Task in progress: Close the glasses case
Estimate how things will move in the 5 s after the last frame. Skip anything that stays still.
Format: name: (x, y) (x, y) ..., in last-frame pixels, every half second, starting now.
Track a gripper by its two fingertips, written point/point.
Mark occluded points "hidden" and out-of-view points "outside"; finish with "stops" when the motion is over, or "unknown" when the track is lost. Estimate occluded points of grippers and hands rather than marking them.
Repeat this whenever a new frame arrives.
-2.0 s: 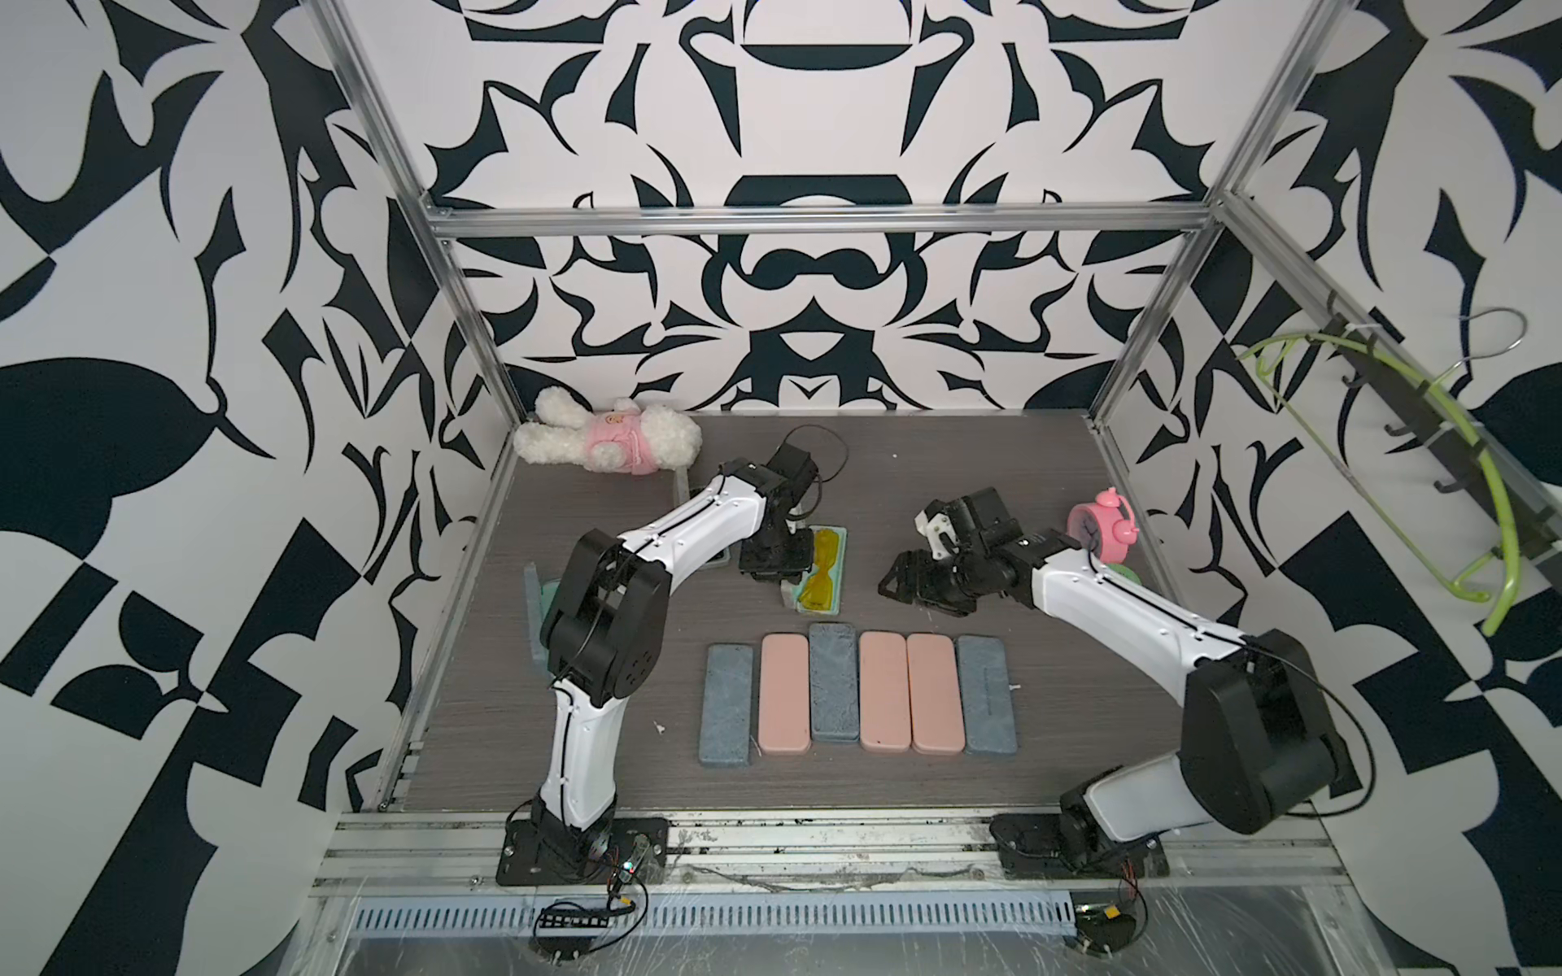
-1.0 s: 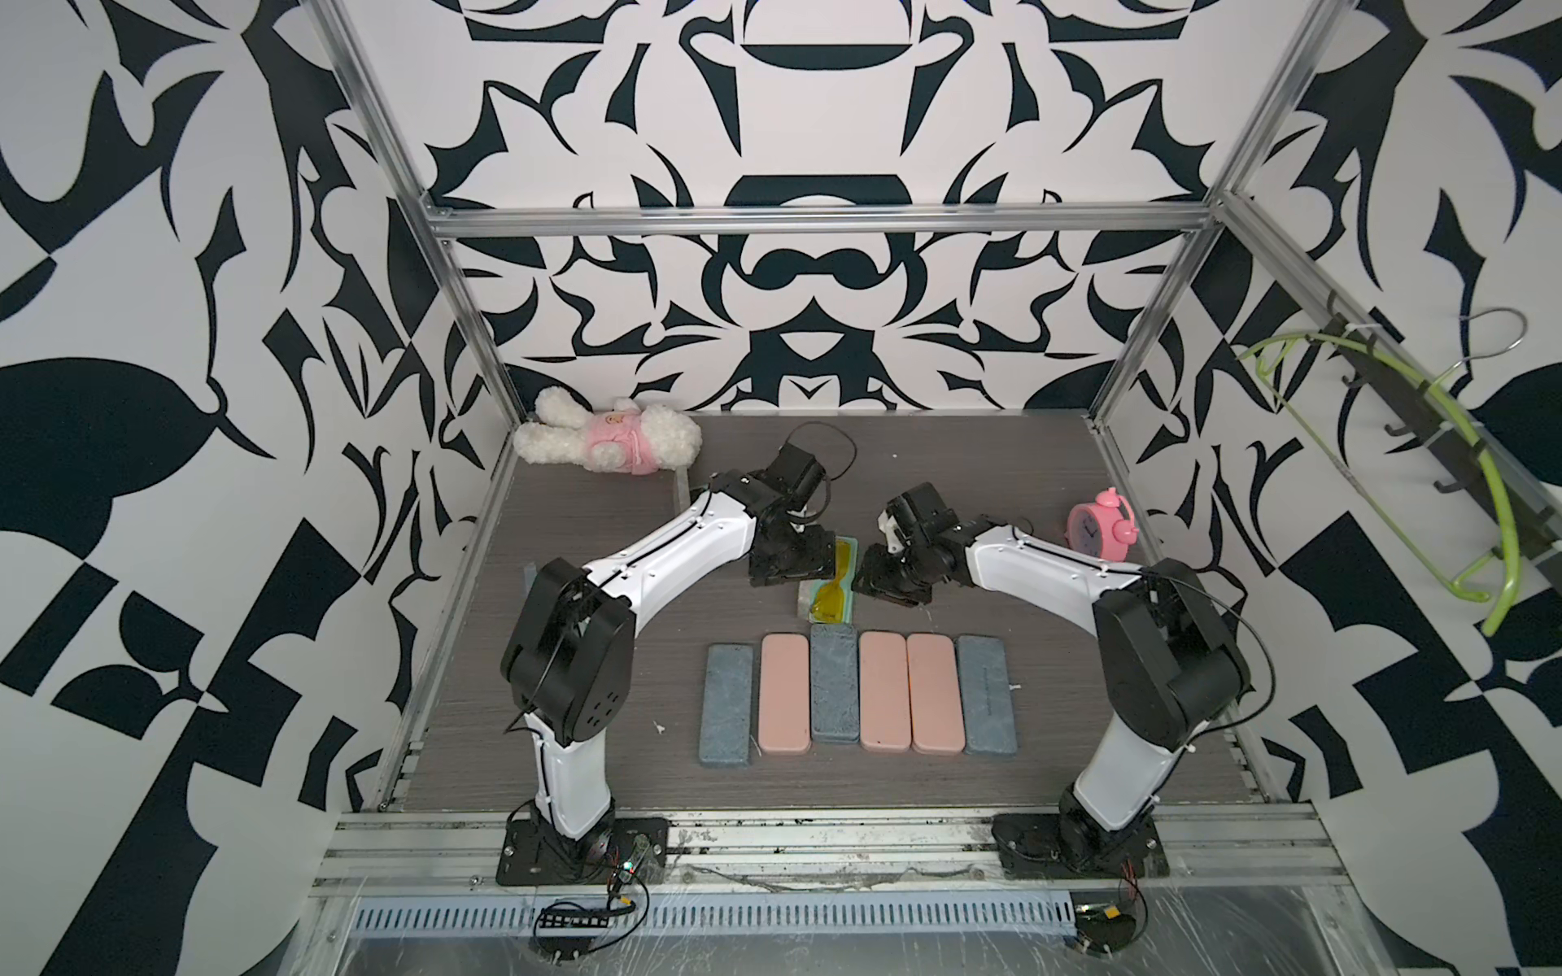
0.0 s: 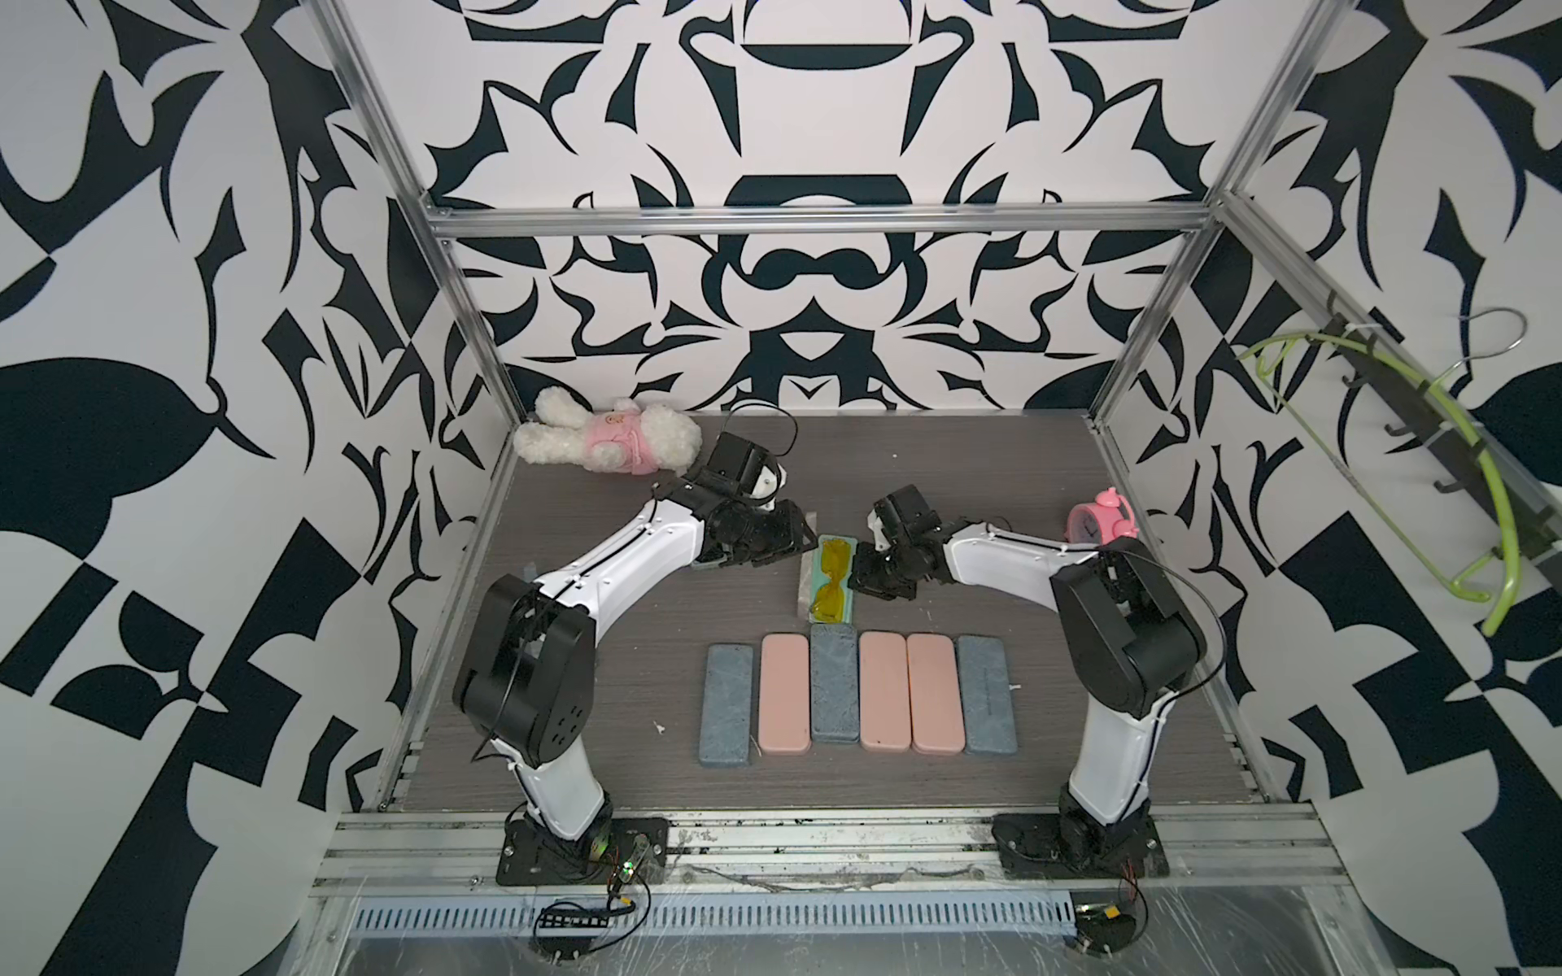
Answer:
left gripper: (810, 549)/(813, 537) (810, 556)/(813, 547) (807, 561)/(809, 552) (804, 566)/(806, 558) (801, 571)/(803, 564) (802, 571)/(805, 564) (803, 571)/(805, 564) (807, 571)/(810, 564) (815, 578)/(818, 570) (813, 592)/(818, 582) (816, 573)/(819, 564)

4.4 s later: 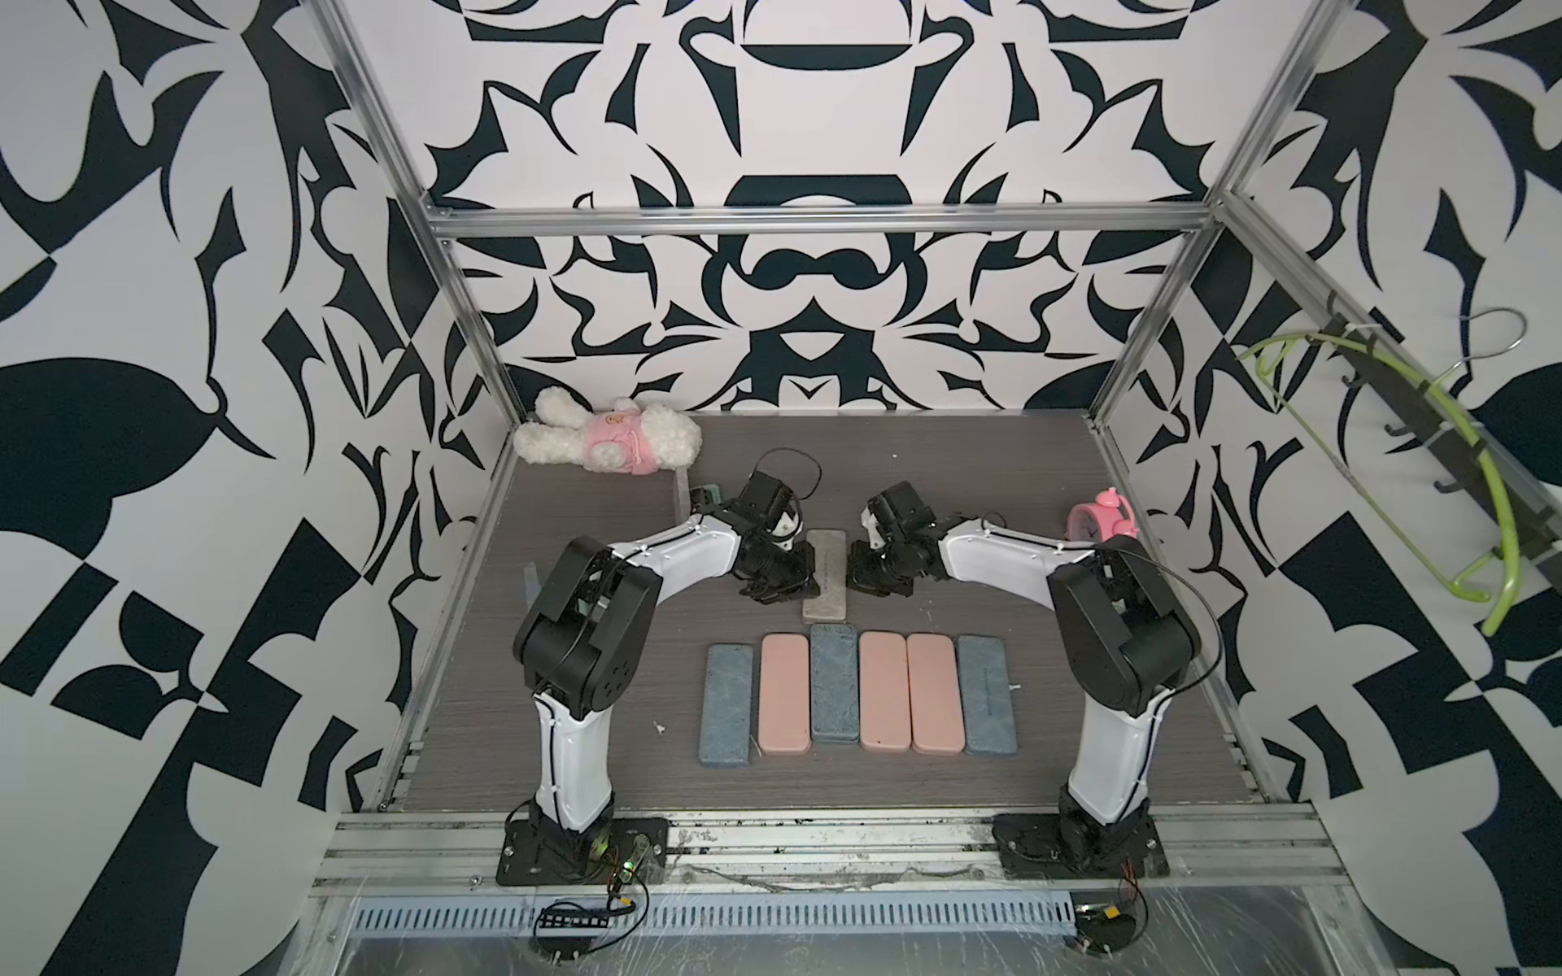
left gripper: (813, 595)/(818, 586) (816, 577)/(819, 567) (804, 561)/(806, 550) (770, 547)/(771, 533) (736, 533)/(736, 517) (702, 528)/(700, 512) (685, 531)/(683, 517) (695, 536)/(694, 521) (706, 541)/(705, 526) (720, 559)/(723, 546) (731, 561)/(733, 548)
right gripper: (847, 588)/(847, 578) (847, 588)/(847, 578) (846, 584)/(845, 573) (842, 572)/(841, 560) (838, 561)/(836, 547) (811, 572)/(809, 559) (786, 588)/(783, 575) stops

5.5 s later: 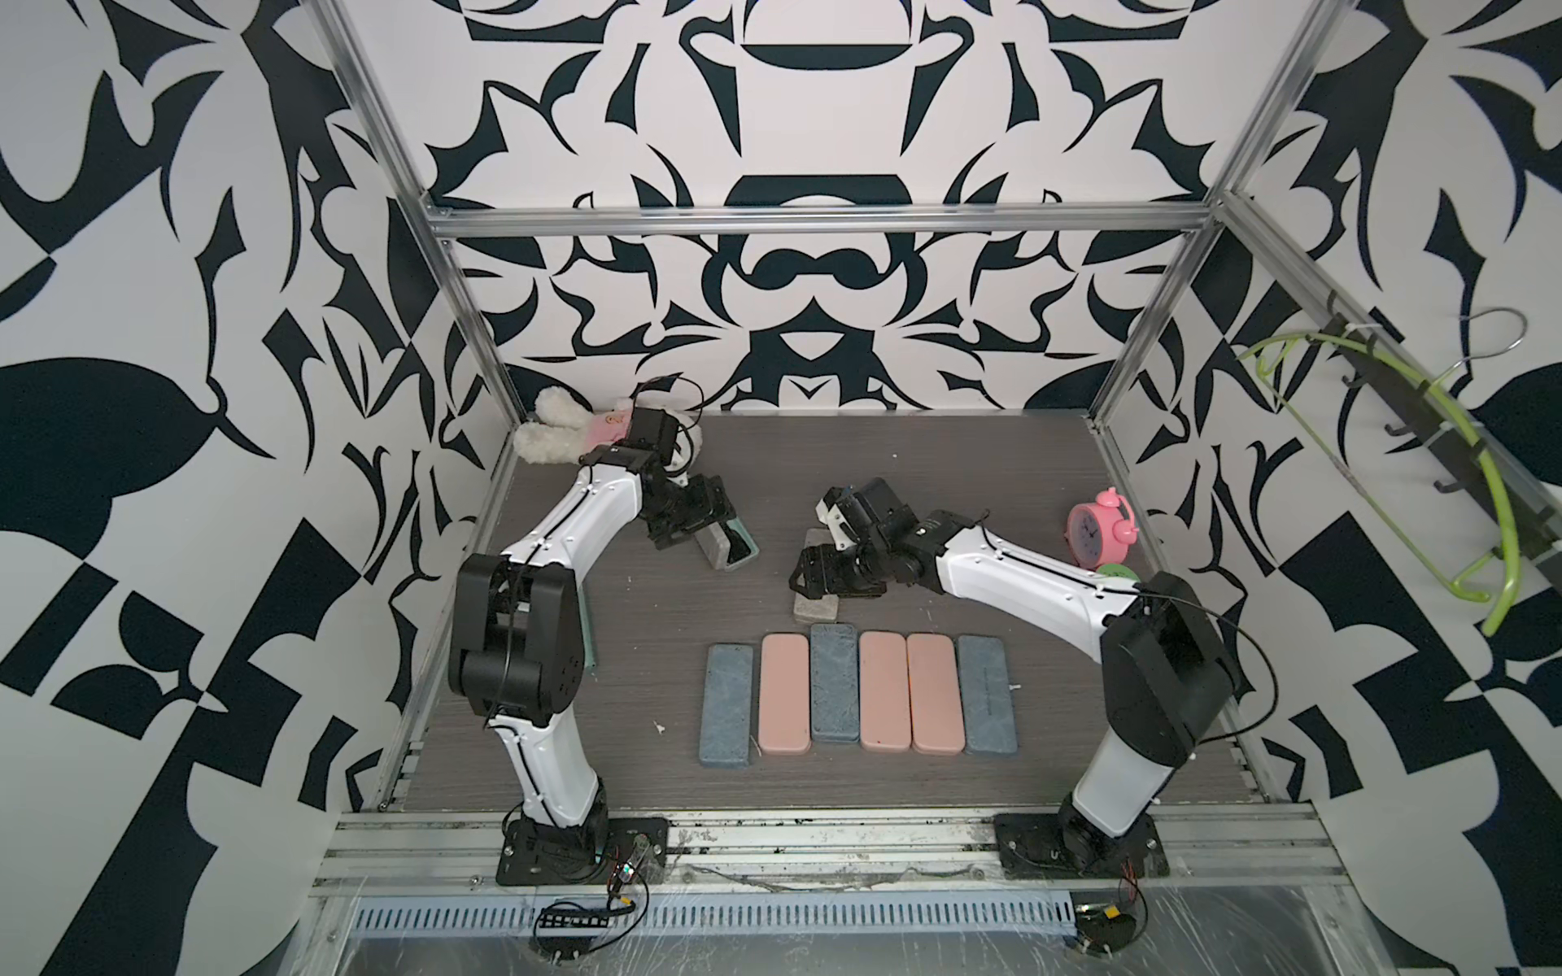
grey case with black sunglasses: (725, 532) (725, 532) (737, 541) (754, 556) (769, 569) (781, 573) stops
left gripper: (732, 515)/(727, 500) (718, 510)/(715, 495) (723, 529)/(726, 516) (735, 549)/(742, 537) (749, 566)/(757, 554) (774, 569)/(779, 556) (777, 550)/(780, 537) (780, 532)/(781, 518) (774, 519)/(774, 506) (772, 522)/(772, 510) (775, 536)/(776, 524)

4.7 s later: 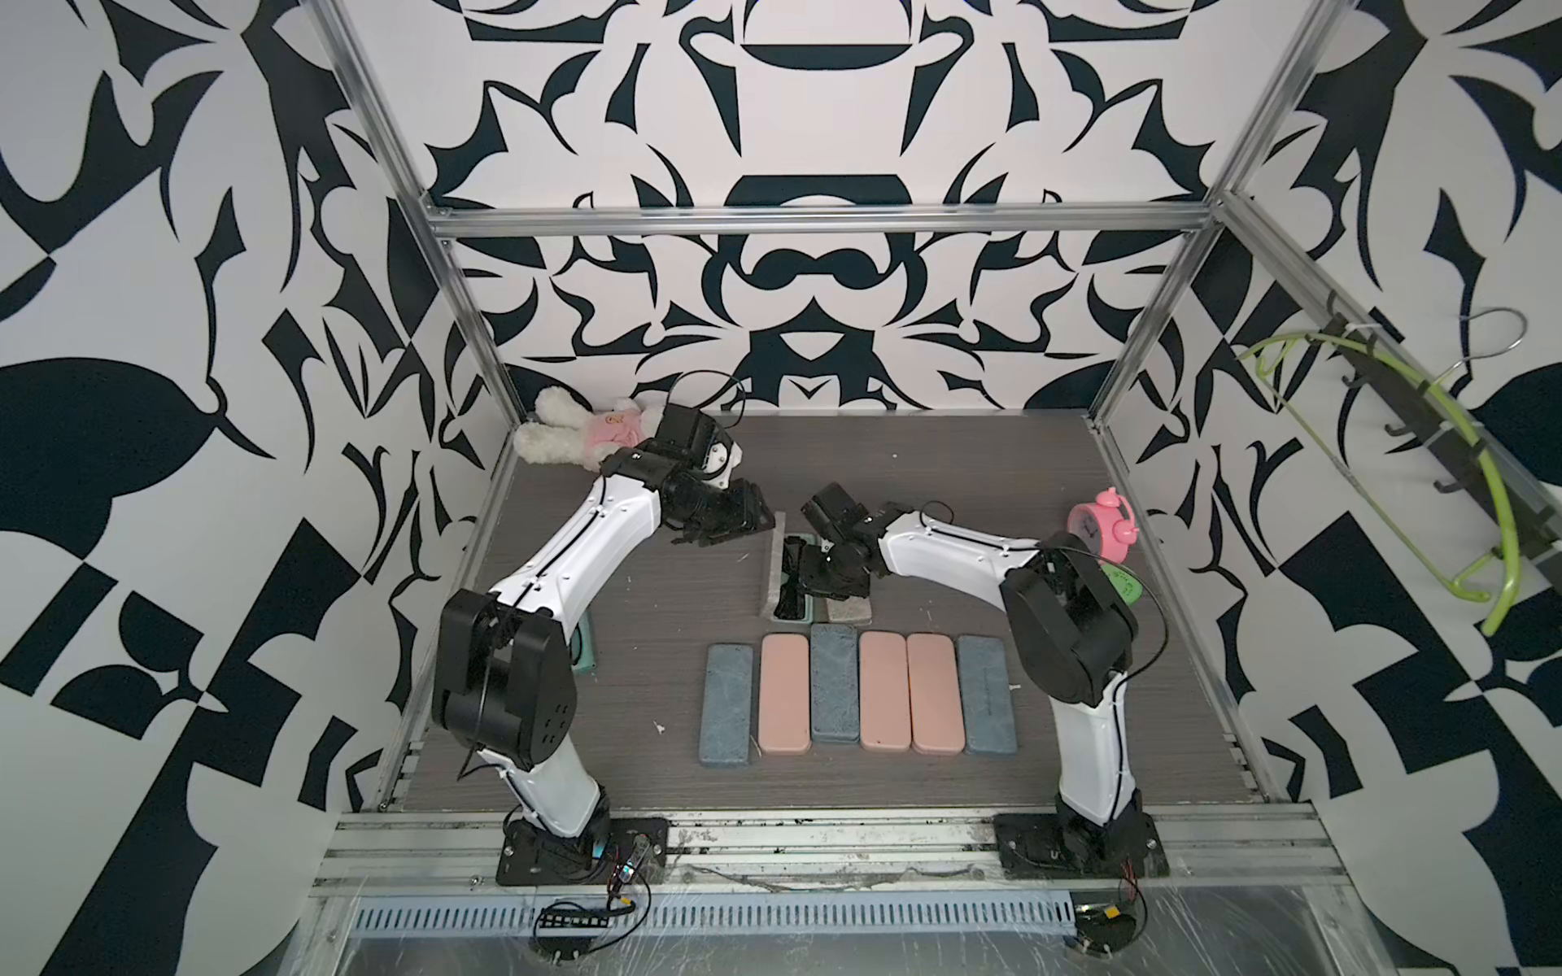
left gripper: (774, 527)/(774, 515) (776, 542)/(777, 531) (779, 556)/(781, 547) (779, 568)/(781, 558) (780, 574)/(782, 564) (780, 576)/(782, 566) (776, 571)/(779, 561) (778, 568)/(781, 558) (796, 579)/(799, 569) (799, 595)/(804, 585) (767, 576)/(770, 564)
right gripper: (798, 586)/(796, 573) (798, 586)/(796, 573) (798, 586)/(796, 573) (798, 586)/(796, 573) (798, 586)/(796, 573) (798, 586)/(796, 573) (798, 586)/(796, 573) (799, 586)/(797, 573) (804, 586)/(802, 574) (814, 582)/(812, 570) (828, 569)/(826, 557)

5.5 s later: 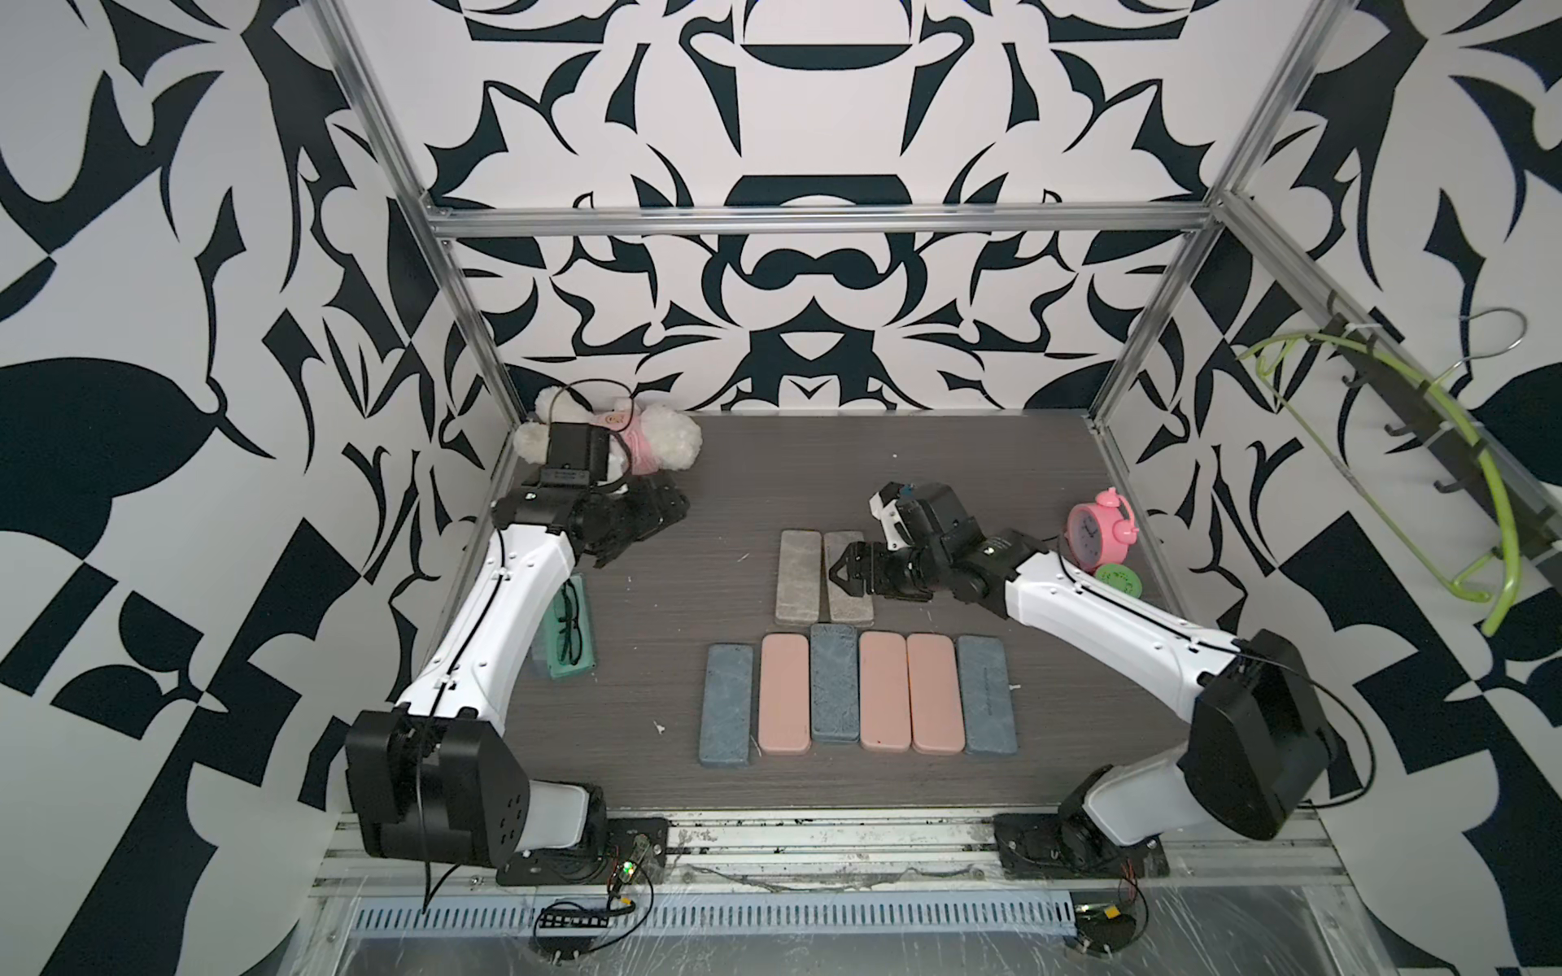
blue glasses case with teal lining: (561, 622) (561, 622) (561, 622) (574, 622) (603, 608) (666, 586) (722, 578) stops
left gripper: (683, 515)/(681, 498) (542, 559)/(530, 539) (552, 581)/(542, 566) (585, 587)/(578, 571) (632, 581)/(622, 561) (698, 569)/(688, 547) (752, 573)/(742, 549) (742, 554)/(732, 530) (693, 526)/(682, 508) (696, 553)/(690, 541) (709, 569)/(706, 560)
right gripper: (835, 583)/(830, 571) (825, 600)/(820, 588) (823, 598)/(818, 586) (822, 596)/(820, 584) (820, 598)/(818, 586) (815, 605)/(813, 593) (813, 605)/(808, 593) (807, 603)/(804, 591) (785, 593)/(783, 581) (762, 592)/(760, 582) (754, 588)/(754, 578)

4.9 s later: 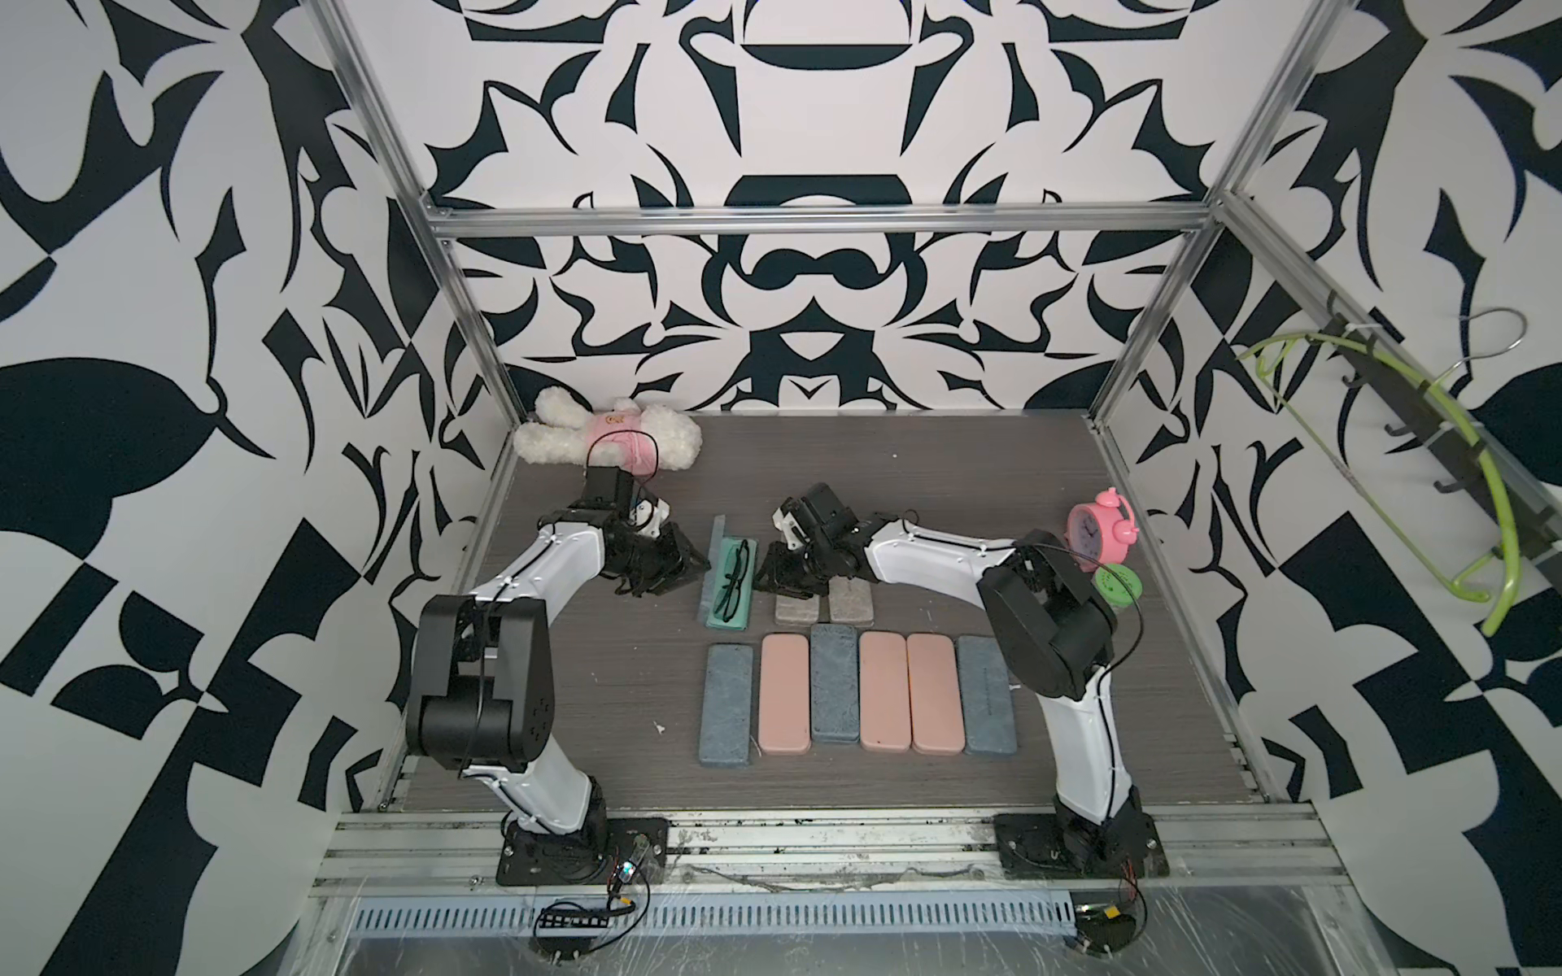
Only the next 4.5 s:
blue glasses case with teal lining: (727, 578) (729, 576) (730, 575) (730, 574) (731, 573) (735, 573) (739, 573) (744, 573) (752, 570) (759, 569)
left gripper: (708, 569)/(705, 559) (712, 573)/(709, 563) (720, 575)/(718, 565) (730, 577)/(727, 567) (736, 578)/(734, 569) (730, 579)/(729, 569) (725, 580)/(724, 569) (721, 579)/(721, 567) (729, 569)/(726, 557) (714, 537)/(707, 523)
right gripper: (754, 588)/(754, 578) (754, 588)/(754, 578) (754, 588)/(754, 578) (754, 588)/(754, 578) (760, 587)/(760, 577) (791, 583)/(789, 571) (822, 579)/(819, 566) (848, 577)/(843, 562) (853, 583)/(848, 569) (871, 582)/(868, 566)

